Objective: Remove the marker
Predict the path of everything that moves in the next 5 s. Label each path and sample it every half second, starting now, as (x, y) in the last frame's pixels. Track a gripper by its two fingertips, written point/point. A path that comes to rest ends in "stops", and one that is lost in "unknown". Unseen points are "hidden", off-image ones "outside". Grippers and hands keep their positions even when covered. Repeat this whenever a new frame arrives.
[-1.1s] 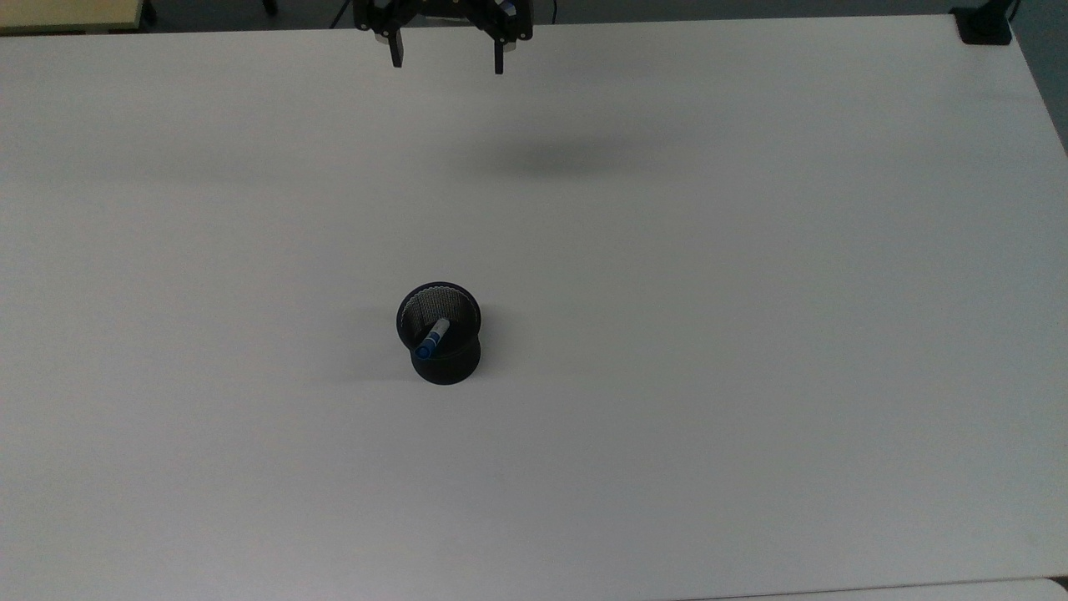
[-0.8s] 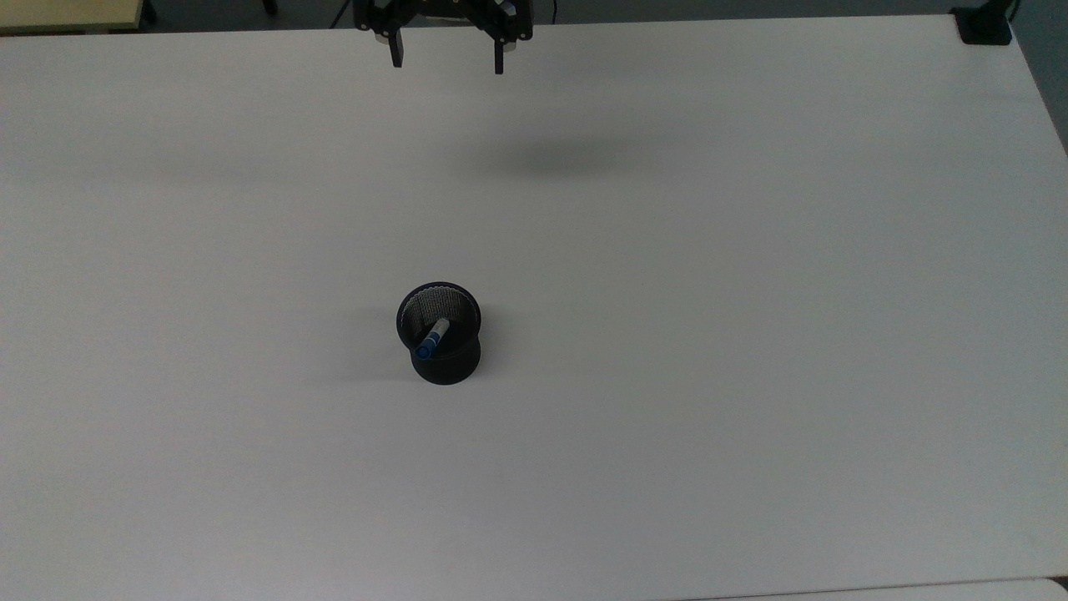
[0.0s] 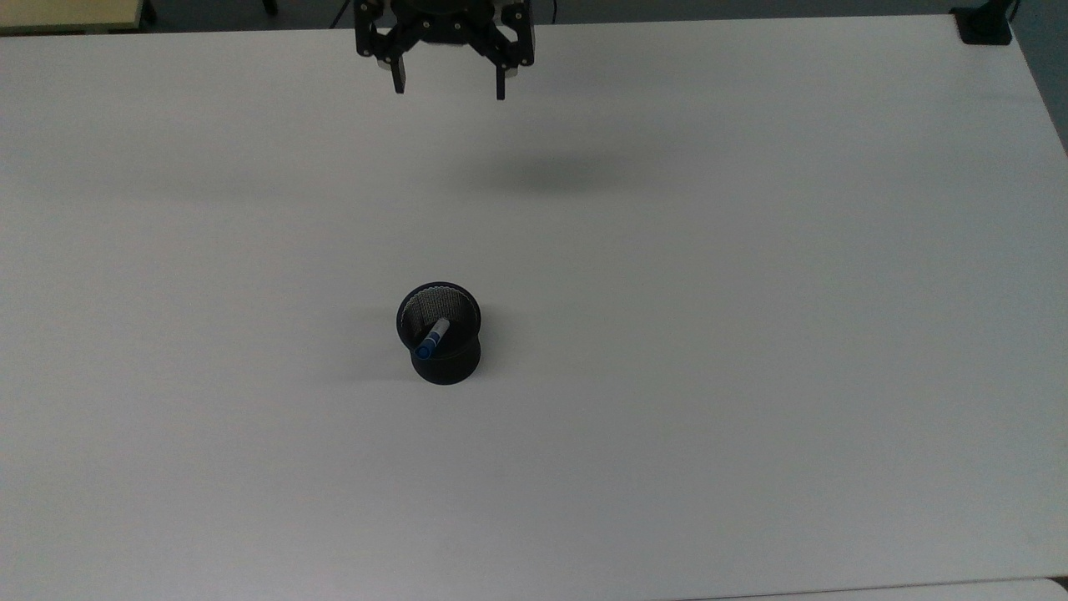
blue and white marker: (434, 337) (434, 337) (434, 337) (433, 337) (428, 335) (416, 325) (418, 289) (484, 266) (545, 279) (560, 294) (559, 302)
gripper: (405, 89)/(497, 95) (408, 194)/(498, 199) (401, 292)/(487, 298) (382, 343)/(450, 355) (401, 356)/(430, 362) (405, 360)/(423, 364) (388, 322)/(408, 326) (474, 292)/(493, 294) (543, 303)/(560, 304) (551, 318)/(572, 319) (526, 309)/(603, 313)

